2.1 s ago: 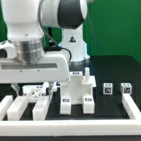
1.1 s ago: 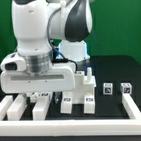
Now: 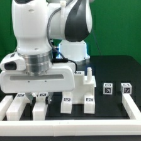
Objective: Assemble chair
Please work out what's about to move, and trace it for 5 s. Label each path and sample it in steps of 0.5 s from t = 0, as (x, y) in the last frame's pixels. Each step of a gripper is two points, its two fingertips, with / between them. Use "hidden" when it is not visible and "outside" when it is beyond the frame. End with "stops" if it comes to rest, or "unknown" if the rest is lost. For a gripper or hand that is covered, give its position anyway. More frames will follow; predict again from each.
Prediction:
white chair backrest: (31, 100) (26, 87) (42, 72) (62, 55) (69, 57) (79, 60) (78, 63) (76, 67) (74, 75) (74, 76) (67, 76)
white chair seat: (78, 92) (78, 92) (78, 92) (78, 92) (78, 92) (78, 92) (78, 92) (77, 92) (74, 92) (74, 93) (67, 93)
gripper: (35, 104)/(45, 103) (32, 92)/(42, 92) (40, 63)/(50, 62) (66, 54)/(76, 54) (71, 55)/(81, 54) (87, 60)/(96, 60) (85, 62)/(94, 62) (84, 67)/(93, 67) (81, 75)/(90, 75) (80, 76)/(90, 76) (72, 76)/(94, 76)

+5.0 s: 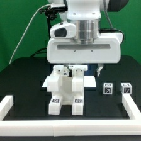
gripper: (72, 76)/(94, 76) (72, 74)/(95, 74) (75, 59)/(98, 58) (87, 59)/(110, 58) (105, 61)/(127, 60) (114, 64)/(134, 63) (116, 66)/(136, 64) (118, 77)/(137, 76) (120, 86)/(139, 85) (124, 86)/(135, 86) (125, 86)/(133, 86)

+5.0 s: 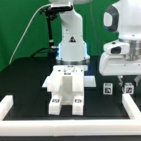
white cube nut with markers: (128, 89) (116, 65) (107, 60) (98, 54) (89, 51) (81, 51) (80, 53) (79, 57) (79, 61) (78, 65) (79, 65)
gripper: (125, 86)/(133, 86) (112, 62)/(120, 62) (107, 53)/(116, 53) (91, 50)/(100, 49) (87, 49)/(96, 48) (75, 49)/(84, 48) (75, 50)/(84, 49) (72, 57)/(81, 55) (73, 61)/(82, 60) (73, 62)/(82, 60) (74, 62)/(83, 61)

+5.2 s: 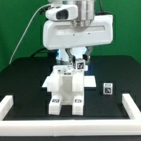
white cube nut with markers: (80, 65) (79, 66) (79, 67) (78, 68) (78, 68) (78, 68) (77, 68) stops
gripper: (74, 62)/(83, 61) (74, 63)/(83, 62) (73, 65)/(82, 64) (72, 65)/(83, 64) (67, 66)/(88, 63) (65, 67)/(86, 64) (69, 67)/(82, 65) (71, 67)/(80, 65) (71, 66)/(81, 66) (73, 66)/(81, 67) (74, 66)/(81, 67)

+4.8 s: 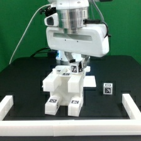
white chair backrest: (66, 77) (66, 77) (66, 77) (66, 77) (66, 77) (67, 77) (68, 77) (69, 78) stops
white chair seat: (65, 94) (65, 93) (65, 94) (65, 94) (66, 94) (66, 94) (67, 94) (68, 94) stops
white cube nut with markers: (76, 68) (76, 68) (77, 68) (77, 68) (77, 68) (77, 69) (78, 69) (80, 69) (80, 69) (80, 69) (82, 69)
gripper: (74, 66)/(81, 67) (76, 65)/(81, 68) (70, 65)/(87, 68) (67, 68)/(89, 67) (67, 69)/(85, 67) (71, 68)/(81, 68) (73, 68)/(81, 69) (74, 68)/(81, 69) (72, 68)/(92, 69) (72, 70)/(94, 68) (76, 70)/(89, 68)

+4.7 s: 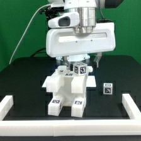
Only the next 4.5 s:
white chair backrest: (69, 78) (70, 77) (72, 78) (73, 78) (74, 78) (74, 78) (74, 78) (74, 78) (73, 79) (73, 79)
white chair seat: (68, 94) (70, 94) (72, 95) (73, 95) (75, 95) (75, 95) (75, 95) (75, 95) (74, 95) (73, 96)
white cube nut with markers: (80, 69) (83, 69) (83, 69) (84, 69) (85, 69) (85, 69) (85, 69) (86, 69) (85, 70) (84, 71)
gripper: (72, 70)/(93, 68) (78, 70)/(87, 69) (78, 70)/(87, 70) (80, 70)/(87, 70) (75, 69)/(96, 69) (76, 70)/(97, 68) (77, 70)/(93, 68) (81, 69)/(90, 69) (80, 70)/(90, 70) (80, 70)/(89, 71)

